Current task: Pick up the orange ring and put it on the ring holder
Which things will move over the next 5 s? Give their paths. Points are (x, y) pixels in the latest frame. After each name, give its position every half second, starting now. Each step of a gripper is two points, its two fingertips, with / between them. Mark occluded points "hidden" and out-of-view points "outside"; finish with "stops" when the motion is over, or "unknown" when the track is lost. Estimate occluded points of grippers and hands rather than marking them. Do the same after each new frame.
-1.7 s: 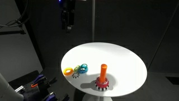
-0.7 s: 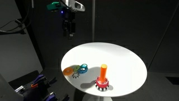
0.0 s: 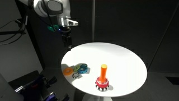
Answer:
gripper: (69, 51)/(66, 48) (68, 56)/(65, 52) (68, 56)/(65, 53) (69, 62)/(67, 57) (69, 68)/(66, 62) (69, 71)/(66, 66) (69, 73)/(67, 67) (70, 74)/(67, 68) (70, 74)/(67, 69) (70, 74)/(67, 68) (71, 72)/(68, 67)

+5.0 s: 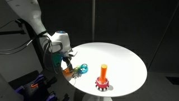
orange ring: (68, 72) (68, 72) (68, 72) (68, 72) (68, 71) (68, 71) (69, 72) (69, 72) (71, 74) (74, 76) (74, 76)
black and white striped ring: (76, 75) (76, 75) (76, 75) (76, 75) (76, 75) (76, 75) (76, 75) (76, 75) (84, 79) (89, 82) (89, 82)
gripper: (71, 72)/(68, 67) (71, 72)/(68, 66) (70, 73)/(67, 67) (70, 73)/(67, 67) (70, 73)/(67, 68) (70, 74)/(67, 68) (70, 73)/(68, 69) (69, 74)/(67, 69) (71, 71)/(68, 68) (72, 67)/(70, 64) (72, 68)/(69, 64)

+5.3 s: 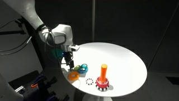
orange ring: (74, 76) (74, 76) (74, 76) (73, 76) (73, 76) (73, 73) (77, 68) (82, 64) (87, 61) (92, 60) (96, 60)
gripper: (71, 71)/(68, 66) (71, 74)/(68, 68) (73, 75)/(69, 70) (73, 77)/(69, 73) (71, 76)/(70, 75) (72, 73)/(71, 72) (75, 67)/(74, 66) (81, 63)/(80, 63) (86, 61)/(86, 60) (90, 60)/(90, 59) (95, 60)/(95, 59)

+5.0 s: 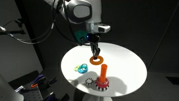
orange ring: (96, 60) (100, 60) (104, 62) (105, 63) (104, 64) (105, 66) (105, 67) (104, 67) (105, 66) (106, 67) (105, 68)
gripper: (95, 60)/(95, 59) (99, 60)/(98, 59) (102, 61)/(102, 60) (104, 62)/(103, 61) (103, 63)/(102, 62) (103, 64)/(102, 63) (104, 65)/(101, 60) (104, 65)/(100, 58) (104, 66)/(101, 59) (105, 67)/(102, 60) (106, 68)/(102, 60)

